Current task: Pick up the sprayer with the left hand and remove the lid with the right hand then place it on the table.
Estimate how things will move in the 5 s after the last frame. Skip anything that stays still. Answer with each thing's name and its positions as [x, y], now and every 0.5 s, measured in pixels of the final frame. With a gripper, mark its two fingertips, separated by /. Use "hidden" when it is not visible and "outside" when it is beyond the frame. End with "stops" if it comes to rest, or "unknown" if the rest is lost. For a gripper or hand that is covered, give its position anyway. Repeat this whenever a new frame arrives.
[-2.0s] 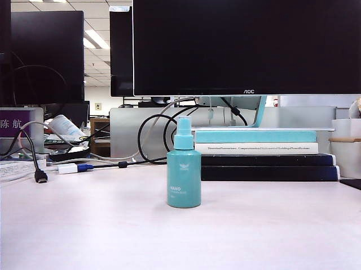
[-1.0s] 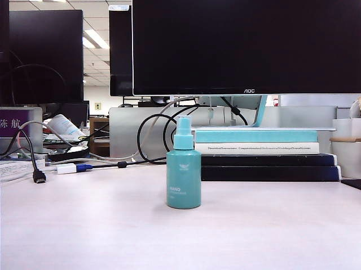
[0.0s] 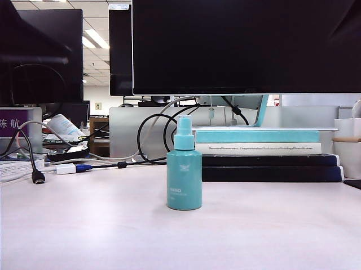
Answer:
teal spray bottle: [184, 167] [184, 167] [184, 167] [184, 167] [184, 167] [185, 168] [190, 167] [205, 149] [246, 109] [275, 89] [294, 78]
clear plastic lid: [184, 125] [184, 125] [184, 125] [184, 125] [184, 125] [185, 125] [189, 123] [198, 105] [233, 60] [258, 38] [271, 23]
robot's left gripper: [70, 56]/[73, 53] [105, 129]/[104, 133] [137, 141]/[139, 145] [156, 145]/[161, 140] [171, 172]/[177, 172] [186, 182]/[194, 181] [201, 178]/[209, 178] [214, 161]/[217, 152] [261, 119]/[263, 101] [289, 97]/[292, 75] [313, 81]/[318, 53]
robot's right gripper: [325, 35]/[325, 35] [309, 43]/[309, 43] [309, 52]/[310, 52] [307, 51]/[307, 52] [307, 51]/[307, 52] [306, 51]/[307, 52] [307, 51]/[307, 52] [293, 43]/[293, 44] [274, 1]/[284, 35] outside/[276, 17] [260, 1]/[260, 16]

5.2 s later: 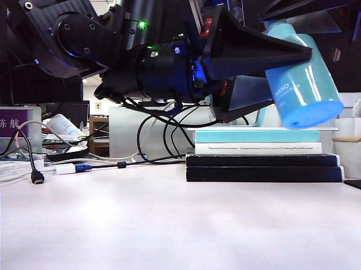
teal spray bottle: [300, 74] [297, 93] [241, 128] [181, 148] [161, 146] [143, 152] [135, 159] [137, 166] stops
clear plastic lid: [275, 19] [269, 16] [276, 35] [297, 95] [311, 157] [310, 181] [305, 186] [299, 192] [287, 196] stops
robot's left gripper: [313, 81]/[318, 53] [308, 87]/[315, 61] [249, 138]/[259, 125] [191, 133]/[199, 131] [168, 151]/[179, 152] [142, 155]/[157, 155] [139, 168]/[154, 168] [138, 168]/[158, 167] [113, 85]/[147, 76] outside outside
robot's right gripper: [259, 1]/[259, 15] [255, 9]/[256, 21] [261, 26]/[265, 32] [280, 109]/[286, 112] [289, 153]/[296, 155] [282, 186]/[289, 188] [281, 184]/[289, 186] [277, 190]/[291, 193] [258, 107]/[296, 127] outside outside

